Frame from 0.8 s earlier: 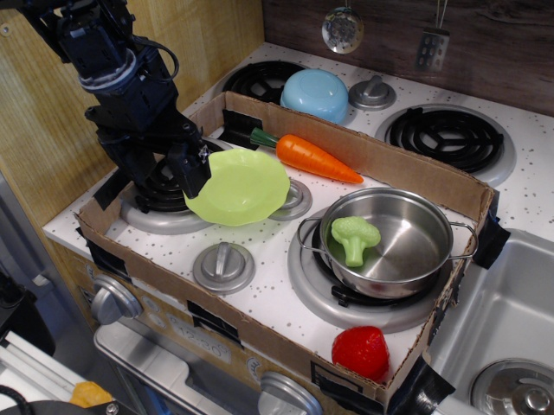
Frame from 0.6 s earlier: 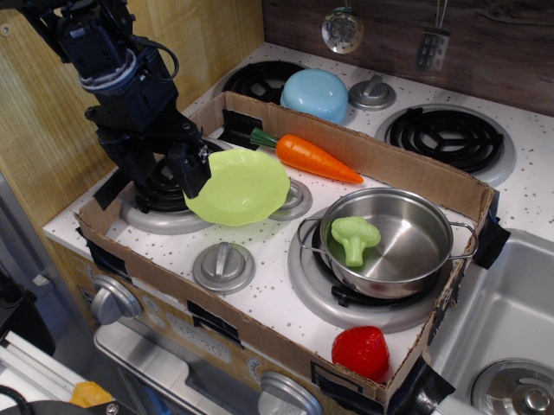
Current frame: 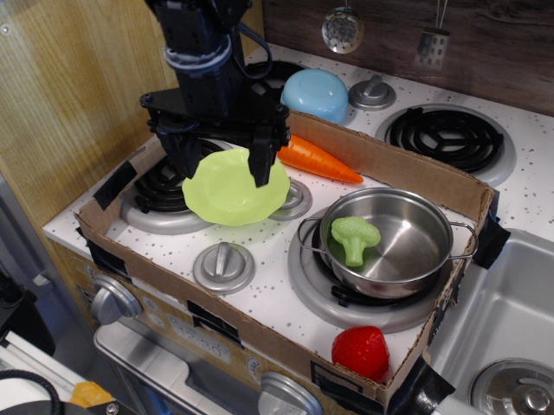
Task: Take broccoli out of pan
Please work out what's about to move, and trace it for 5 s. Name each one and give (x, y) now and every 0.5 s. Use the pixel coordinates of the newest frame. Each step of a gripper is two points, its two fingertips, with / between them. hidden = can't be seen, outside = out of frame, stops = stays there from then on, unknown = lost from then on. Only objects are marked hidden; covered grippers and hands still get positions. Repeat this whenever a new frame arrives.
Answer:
green toy broccoli: (355, 238) (355, 238) (355, 238) (355, 238) (355, 238) (348, 240) (341, 239) (337, 238) (337, 205) (288, 187) (204, 206)
silver two-handled pan: (387, 241) (387, 241) (387, 241) (387, 241) (387, 241) (377, 245) (369, 249) stops
black robot gripper: (188, 177)/(261, 185) (260, 172)/(331, 150) (299, 209)/(352, 173) (327, 231)/(366, 192) (340, 245)/(375, 207) (346, 268)/(380, 228) (346, 278)/(377, 237) (341, 278)/(369, 241) (341, 247)/(370, 214) (287, 227)/(322, 197) (199, 243)/(238, 212)

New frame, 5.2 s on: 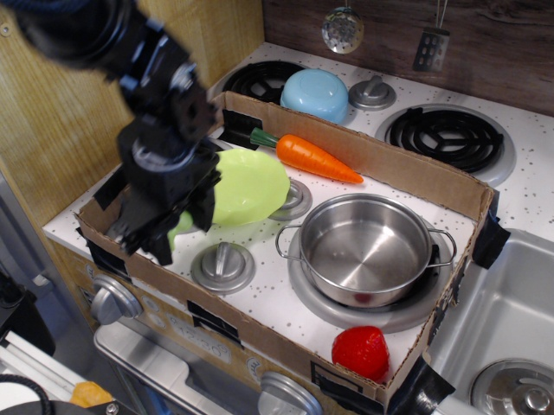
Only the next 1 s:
green toy broccoli: (171, 227) (163, 232) (155, 238)
black robot gripper: (164, 264)/(204, 230) (150, 259)/(196, 225) (136, 254)/(187, 219)

